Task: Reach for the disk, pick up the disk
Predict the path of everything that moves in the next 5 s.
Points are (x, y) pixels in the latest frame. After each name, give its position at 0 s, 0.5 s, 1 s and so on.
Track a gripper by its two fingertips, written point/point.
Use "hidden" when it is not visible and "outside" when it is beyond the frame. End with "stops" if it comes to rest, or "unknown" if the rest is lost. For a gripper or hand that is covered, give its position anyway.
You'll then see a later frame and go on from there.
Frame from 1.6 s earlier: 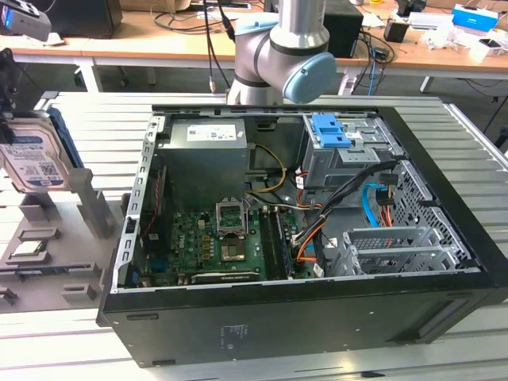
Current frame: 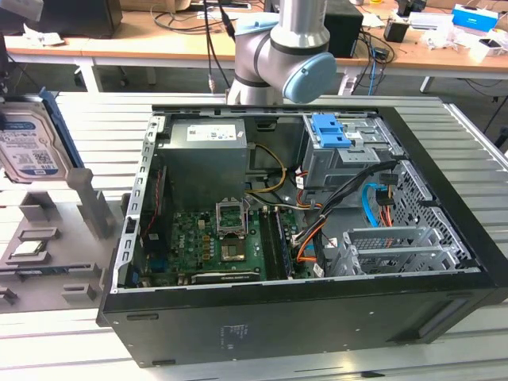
hard disk in blue caddy: (30, 139) (27, 133) (24, 127) (20, 117) (16, 105) (12, 95) (9, 86) (6, 76) (4, 67) (3, 57) (2, 50)

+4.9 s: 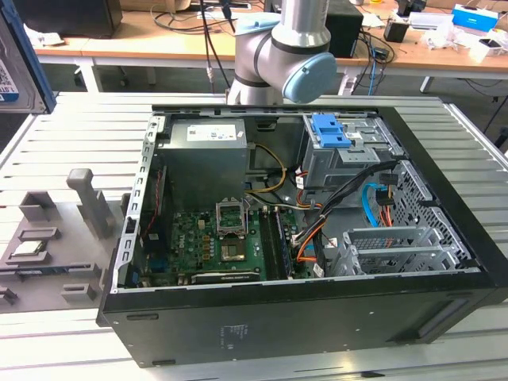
hard disk in blue caddy: (2, 50) (2, 48) (2, 46) (3, 45) (8, 44) (21, 44) (34, 44) (47, 44) (65, 44) (85, 45) (107, 45)
black robot gripper: outside outside outside outside outside outside outside (5, 21)/(14, 15) (23, 21)/(31, 15) (46, 22)/(54, 16) (73, 22)/(79, 17)

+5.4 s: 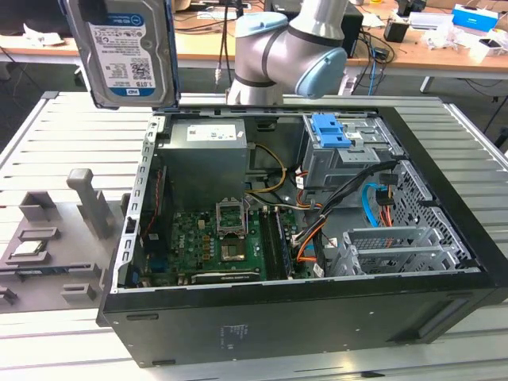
hard disk in blue caddy: (124, 45) (144, 46) (164, 47) (184, 48) (202, 48) (220, 49) (238, 49) (256, 50) (265, 51) stops
black robot gripper: (94, 23)/(100, 17) (117, 24)/(121, 18) (139, 24)/(142, 19) (160, 25)/(162, 19) (179, 25)/(181, 20) (200, 26)/(200, 20) (220, 26)/(220, 21) (240, 27)/(239, 21) (249, 27)/(249, 22) (252, 28)/(252, 22) (253, 30)/(252, 24)

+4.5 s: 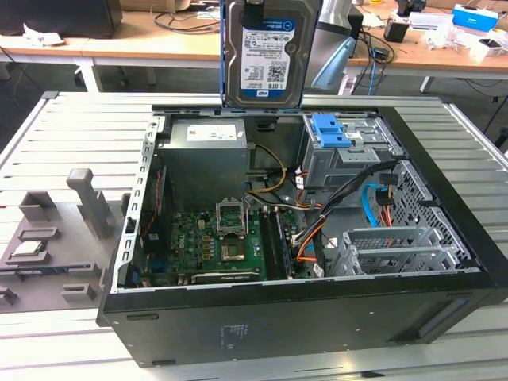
hard disk in blue caddy: (268, 52) (268, 54) (269, 56) (269, 57) (270, 58) (270, 59) (270, 60) (271, 62) (272, 64) (273, 66) (273, 68)
black robot gripper: (252, 28)/(252, 22) (253, 30)/(252, 24) (254, 32)/(253, 26) (254, 33)/(253, 28) (254, 34)/(253, 29) (254, 35)/(253, 29) (254, 36)/(254, 31) (255, 38)/(254, 32) (255, 40)/(255, 34) (256, 43)/(255, 37) (256, 46)/(255, 40)

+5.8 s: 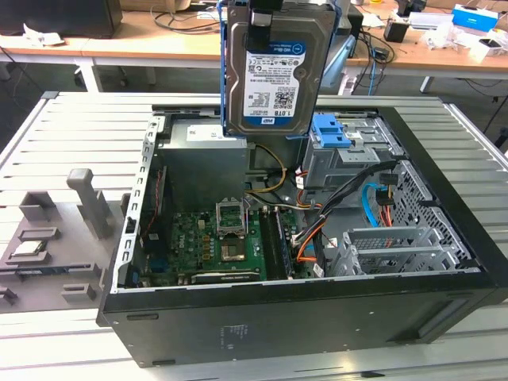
hard disk in blue caddy: (275, 73) (276, 76) (278, 79) (279, 82) (280, 85) (281, 89) (283, 93) (284, 96) (285, 100) (286, 104) (287, 109)
black robot gripper: (257, 51)/(256, 44) (258, 54)/(257, 47) (259, 58)/(257, 51) (259, 61)/(258, 54) (260, 64)/(258, 57) (261, 68)/(259, 60) (262, 72)/(260, 64) (263, 76)/(261, 68) (264, 80)/(262, 72) (264, 85)/(263, 76) (265, 90)/(264, 80)

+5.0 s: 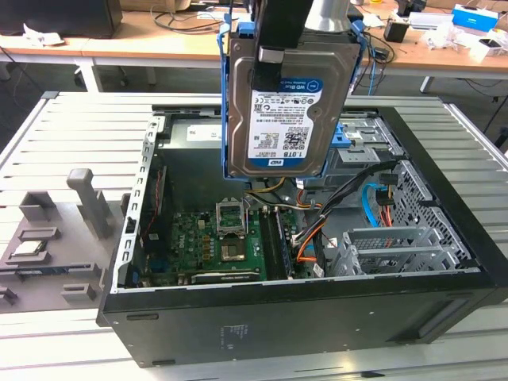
hard disk in blue caddy: (287, 109) (290, 117) (292, 126) (294, 133) (296, 139) (298, 147) (300, 155) (309, 159) (333, 159) (348, 160) (365, 160)
black robot gripper: (265, 90)/(264, 80) (267, 98)/(265, 88) (269, 107)/(266, 96) (270, 113)/(268, 102) (272, 120)/(269, 108) (274, 129)/(271, 117) (275, 138)/(272, 125) (284, 142)/(280, 129) (312, 142)/(307, 129) (330, 142)/(323, 129) (349, 142)/(341, 129)

